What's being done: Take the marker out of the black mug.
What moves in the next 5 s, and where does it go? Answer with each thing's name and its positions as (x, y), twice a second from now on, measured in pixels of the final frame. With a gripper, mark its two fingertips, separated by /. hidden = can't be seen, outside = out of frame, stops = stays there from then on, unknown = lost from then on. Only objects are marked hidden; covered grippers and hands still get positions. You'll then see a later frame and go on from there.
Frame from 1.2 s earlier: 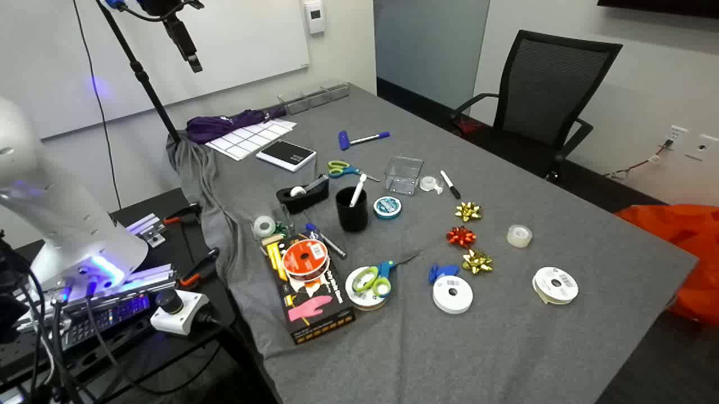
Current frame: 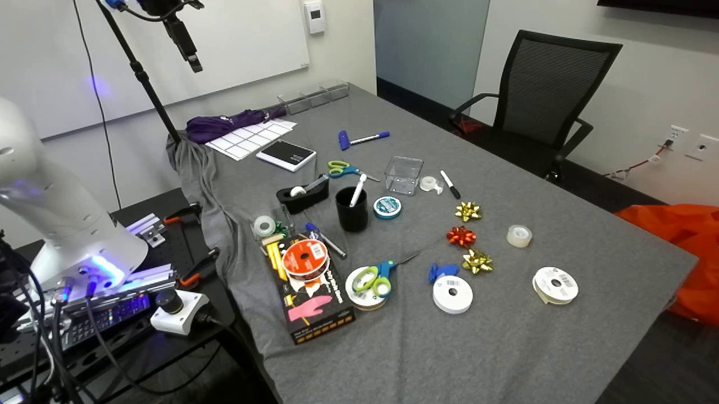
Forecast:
gripper: (200, 68)/(190, 58) (222, 69)/(209, 57) (281, 84)/(263, 75) (313, 112)/(293, 102) (318, 112)/(298, 102) (340, 150)/(323, 140) (346, 177)/(339, 173) (350, 184)/(345, 182) (357, 186)/(344, 179) (358, 190)/(347, 184) (365, 196)/(355, 189)

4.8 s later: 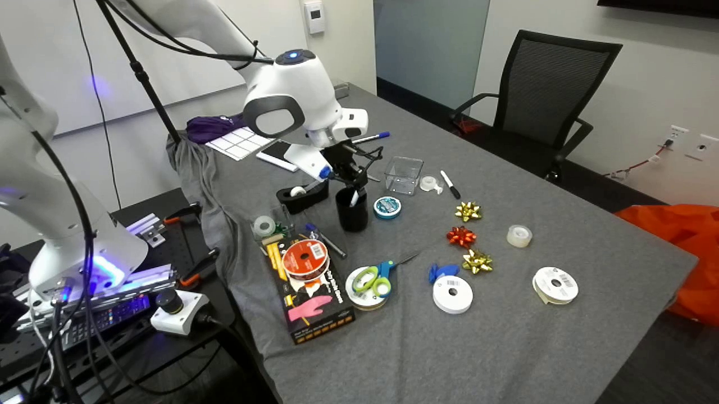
white marker with purple cap: (355, 198) (356, 198) (355, 199) (354, 198) (355, 198) (355, 197) (353, 197) (350, 188) (341, 176) (326, 166) (302, 180)
gripper: (362, 193)/(351, 187) (368, 199)/(358, 193) (367, 204)/(351, 195) (365, 204)/(352, 197) (370, 195)/(353, 188) (366, 188)/(350, 180) (361, 185)/(357, 183) (361, 183)/(357, 181) (354, 150)/(350, 148) (343, 134)/(338, 131) (317, 168)/(312, 165)

